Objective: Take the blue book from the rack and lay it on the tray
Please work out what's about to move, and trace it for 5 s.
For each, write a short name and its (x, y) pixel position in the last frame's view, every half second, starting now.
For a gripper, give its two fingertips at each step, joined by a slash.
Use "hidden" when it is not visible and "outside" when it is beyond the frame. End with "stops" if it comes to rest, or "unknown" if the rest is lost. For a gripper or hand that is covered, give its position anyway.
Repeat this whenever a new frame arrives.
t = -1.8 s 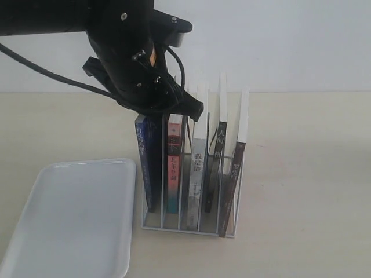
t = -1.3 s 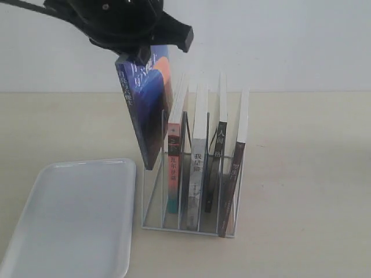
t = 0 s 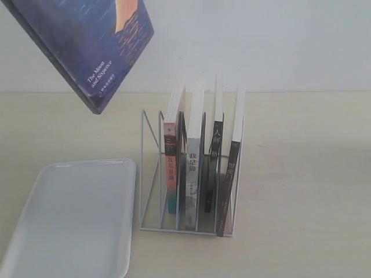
blue book: (80, 23) (57, 43) (35, 134) (28, 210) (30, 225) (50, 219) (58, 212) (57, 207) (63, 205) (78, 192) (81, 186)
white tray: (74, 221) (74, 221) (74, 221) (74, 221) (74, 221) (74, 221) (74, 221) (74, 221) (76, 220) (84, 216) (85, 215)
black gripper: outside outside outside outside outside (32, 198)/(22, 177) (34, 191)/(23, 171) (37, 182)/(25, 164) (47, 177)/(35, 161) (60, 164)/(49, 150) (65, 158)/(51, 144)

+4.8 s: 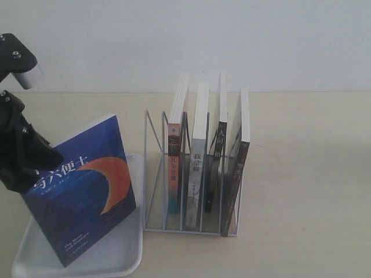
blue book: (80, 189) (82, 182) (75, 180) (64, 189) (64, 202) stops
black gripper: (63, 159)/(51, 146) (67, 156)/(51, 140) (77, 152)/(54, 130) (60, 154)/(79, 135) (51, 167)/(68, 140) outside outside outside outside outside outside

